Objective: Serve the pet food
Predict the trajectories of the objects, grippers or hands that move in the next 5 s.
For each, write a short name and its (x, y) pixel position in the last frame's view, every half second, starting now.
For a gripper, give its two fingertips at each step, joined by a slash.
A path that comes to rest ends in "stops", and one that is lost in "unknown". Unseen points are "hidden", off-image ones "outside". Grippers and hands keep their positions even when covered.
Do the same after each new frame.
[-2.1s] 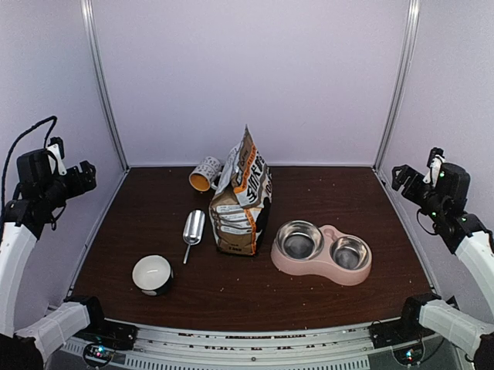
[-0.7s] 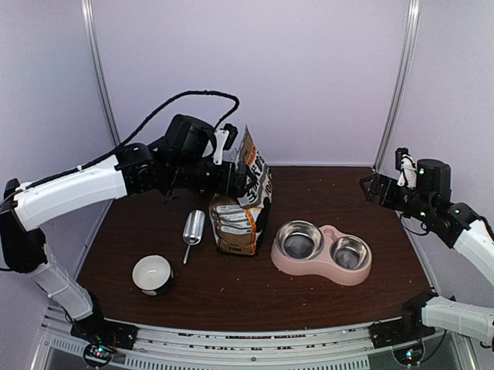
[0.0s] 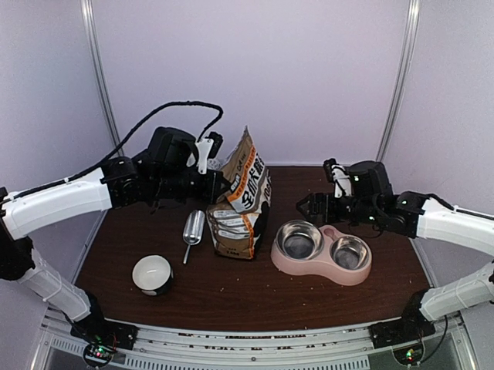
pet food bag: (240, 202) (235, 222) (231, 230) (227, 237) stops
robot's left gripper: (230, 185)/(231, 185) (231, 210)/(231, 210) (258, 220)/(259, 221) (246, 191)/(265, 206) (191, 165)/(217, 168) (182, 179)/(208, 176) (192, 189)/(213, 187) (195, 192)/(215, 190) (197, 190)/(218, 189) (198, 190)/(219, 188) (197, 185)/(215, 182)
robot's right gripper: (298, 206)/(323, 204) (252, 215)/(277, 212) (236, 212)/(260, 209) (248, 211)/(273, 207) (281, 181)/(309, 177) (270, 171)/(292, 168) (246, 178)/(261, 173) (246, 191)/(255, 186) (250, 195)/(256, 192) (251, 198)/(254, 196) (242, 201)/(242, 201)

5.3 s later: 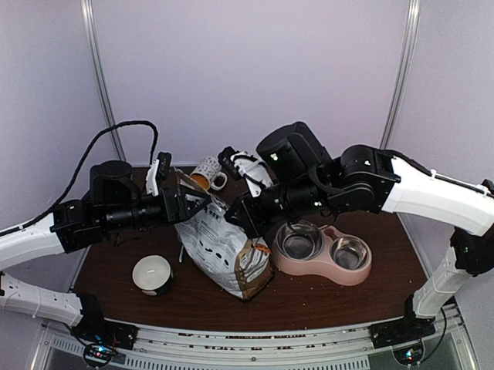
robot's left gripper: (195, 203)/(210, 198) (201, 206)/(213, 201) (208, 208)/(218, 205) (210, 209)/(218, 207) (215, 208)/(222, 205) (215, 205)/(221, 202) (219, 203)/(223, 201) (221, 199)/(221, 199) (220, 199)/(220, 199) (216, 195)/(216, 195) (197, 195)/(203, 193)
robot's right gripper: (225, 219)/(225, 219) (223, 221)/(223, 221) (226, 217)/(226, 217) (227, 215)/(227, 215) (227, 215)/(227, 215) (226, 215)/(226, 215) (227, 215)/(227, 215) (227, 213)/(234, 210) (216, 185)/(226, 180) (218, 198)/(225, 193) (223, 183)/(230, 179)

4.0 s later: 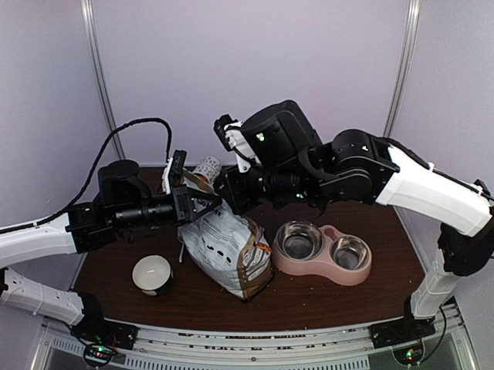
robot's left gripper: (220, 199)/(220, 199) (216, 195)/(216, 195) (194, 193)/(200, 190) (178, 187)/(187, 182) (176, 187)/(185, 182) (176, 187)/(185, 182) (176, 187)/(185, 182) (177, 187)/(186, 183) (180, 189)/(192, 182) (186, 197)/(200, 188) (184, 199)/(197, 191)
robot's right gripper: (215, 186)/(225, 182) (219, 197)/(226, 193) (224, 183)/(231, 179) (221, 191)/(227, 187) (220, 193)/(225, 190) (224, 185)/(229, 183) (226, 186)/(231, 184) (225, 192)/(230, 190) (218, 199)/(223, 197) (208, 215)/(213, 212) (215, 212)/(229, 205)

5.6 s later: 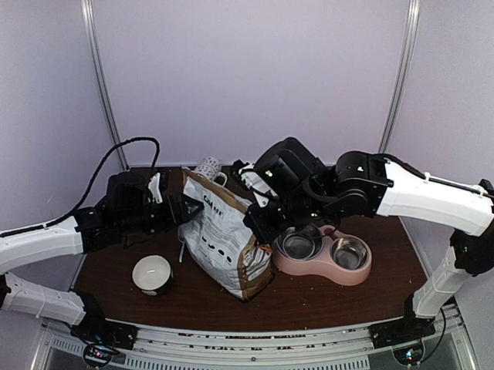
robot's left gripper: (189, 212)/(202, 205) (204, 185)/(219, 181) (182, 176)/(199, 172) (193, 189)/(209, 188) (198, 191)/(213, 190) (207, 193)/(222, 192) (217, 201)/(229, 201) (211, 199)/(224, 198) (214, 203)/(227, 201) (217, 204)/(224, 203) (224, 203)/(224, 203)
robot's right gripper: (244, 223)/(244, 223) (213, 238)/(218, 234) (228, 188)/(260, 177) (231, 209)/(246, 205) (225, 225)/(231, 224) stops

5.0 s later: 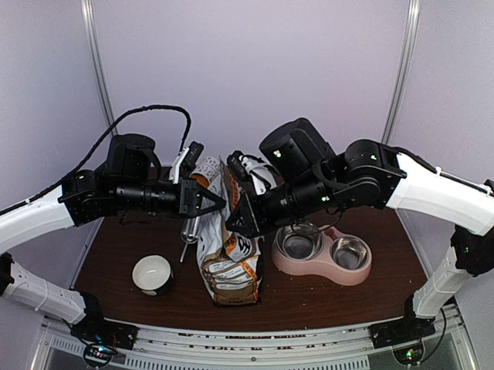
robot's left gripper: (224, 203)/(224, 203) (222, 204)/(222, 204) (218, 204)/(218, 204) (216, 205)/(216, 205) (214, 203)/(214, 203) (213, 203)/(213, 203) (209, 201)/(217, 200) (215, 203)/(226, 201) (222, 207)/(228, 206) (227, 207)/(228, 207) (214, 190)/(222, 187)
robot's right gripper: (228, 225)/(228, 225) (231, 209)/(250, 206) (234, 184)/(245, 185) (223, 191)/(227, 191) (222, 194)/(224, 194) (222, 197)/(224, 197) (221, 197)/(221, 197) (224, 197)/(224, 197) (227, 199)/(227, 199) (225, 200)/(225, 200) (220, 199)/(220, 199)

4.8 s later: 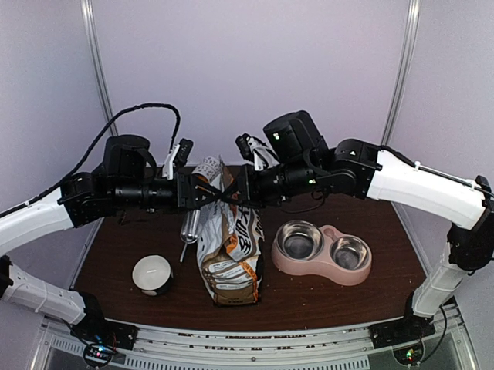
robot's left gripper: (214, 196)/(221, 194) (217, 188)/(224, 186) (217, 188)/(224, 186) (222, 190)/(227, 188) (227, 189)/(227, 189) (225, 192)/(225, 192) (212, 192)/(222, 188) (212, 207)/(222, 204) (223, 210)/(228, 208) (230, 209)/(230, 209) (223, 205)/(223, 205)
robot's right gripper: (221, 199)/(221, 199) (221, 199)/(221, 199) (222, 199)/(222, 199) (223, 199)/(223, 199) (225, 199)/(225, 199) (233, 202)/(233, 202) (220, 197)/(220, 197) (219, 197)/(219, 197) (221, 198)/(221, 198) (224, 201)/(224, 201) (231, 199)/(231, 199)

